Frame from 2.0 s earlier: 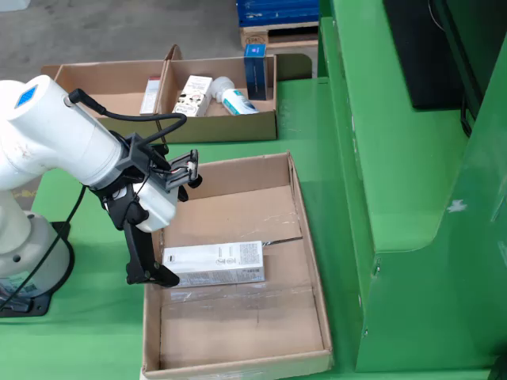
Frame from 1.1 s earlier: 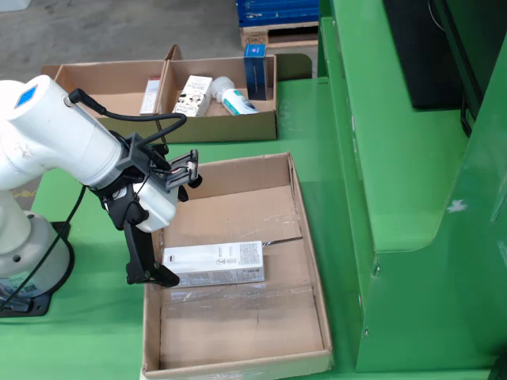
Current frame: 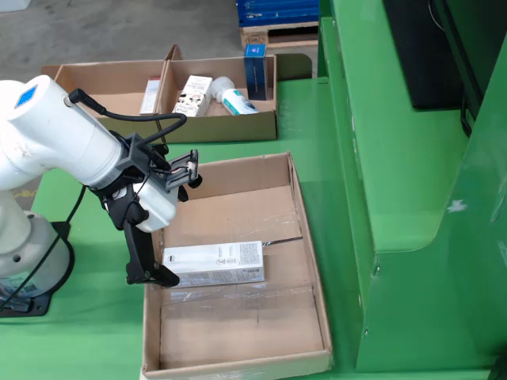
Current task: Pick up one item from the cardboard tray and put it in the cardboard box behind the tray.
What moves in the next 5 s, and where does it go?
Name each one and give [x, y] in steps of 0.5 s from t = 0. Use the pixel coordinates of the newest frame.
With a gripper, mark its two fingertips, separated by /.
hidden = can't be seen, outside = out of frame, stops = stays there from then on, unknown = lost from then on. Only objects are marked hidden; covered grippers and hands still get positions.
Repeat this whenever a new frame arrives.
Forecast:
robot's right gripper: [184, 202]/[177, 277] [184, 202]/[177, 277] [184, 202]/[177, 277] [184, 202]/[177, 277] [184, 202]/[177, 277] [184, 202]/[177, 277] [184, 202]/[177, 277] [184, 202]/[177, 277] [184, 202]/[177, 276] [177, 195]/[171, 264] [174, 181]/[174, 245]

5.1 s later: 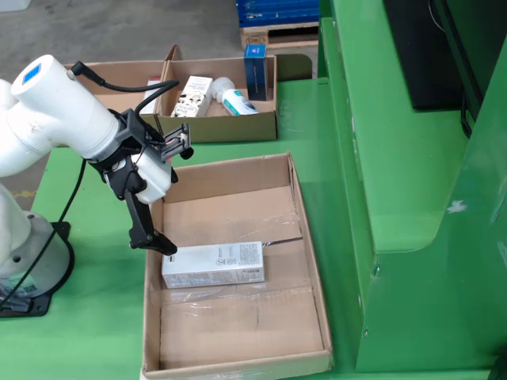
robot's right gripper: [174, 180]/[174, 244] [179, 179]/[182, 242] [191, 184]/[195, 247] [200, 195]/[206, 257] [204, 200]/[209, 262] [203, 207]/[208, 269] [205, 213]/[209, 275] [206, 218]/[210, 279] [205, 225]/[209, 285] [205, 229]/[208, 289] [204, 232]/[206, 292]

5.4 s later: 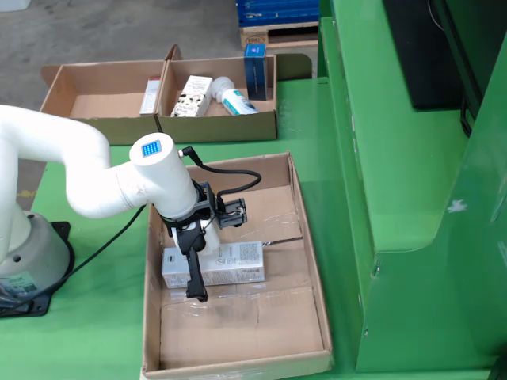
long white printed carton: [213, 264] [213, 264] [213, 264] [213, 265] [214, 265] [214, 265] [210, 254] [212, 224] [214, 193] [215, 174] [207, 159]
robot's right gripper: [203, 233]/[206, 293] [205, 238]/[207, 292] [208, 251]/[209, 286] [209, 257]/[210, 281] [209, 257]/[210, 281] [209, 257]/[210, 281] [205, 244]/[207, 268] [209, 211]/[213, 234] [209, 186]/[214, 209] [209, 162]/[218, 182] [201, 152]/[212, 168]

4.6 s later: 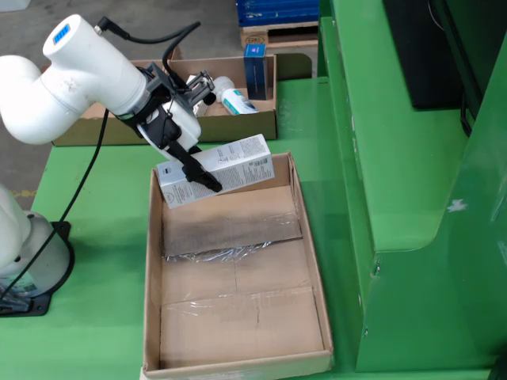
long white printed carton: [215, 171] [204, 156] [184, 141] [164, 126] [143, 112] [141, 118] [148, 125] [156, 110] [152, 93] [141, 61] [141, 50]
robot's right gripper: [209, 161]/[217, 181] [196, 150]/[208, 165] [176, 142]/[191, 151] [156, 134]/[174, 139] [133, 116]/[153, 116] [129, 122]/[149, 119] [138, 131]/[158, 127] [149, 121]/[168, 115] [143, 95]/[162, 90] [136, 65]/[155, 62] [131, 50]/[150, 47]

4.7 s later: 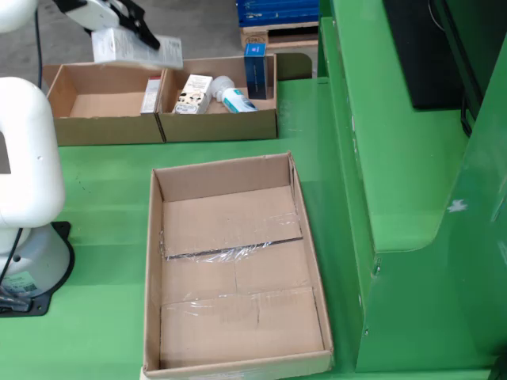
long white printed carton: [137, 49] [144, 50] [180, 66] [199, 80] [206, 77] [206, 71] [202, 80] [202, 93] stops
white bottle with teal label: [233, 98] [233, 98] [233, 99] [242, 98] [248, 97] stops
robot's right gripper: [132, 53]/[150, 50] [140, 52]/[158, 49] [180, 63]/[196, 54] [195, 85]/[210, 77] [198, 74]/[213, 66] [194, 63]/[214, 53] [184, 64]/[216, 47] [179, 64]/[216, 45] stops

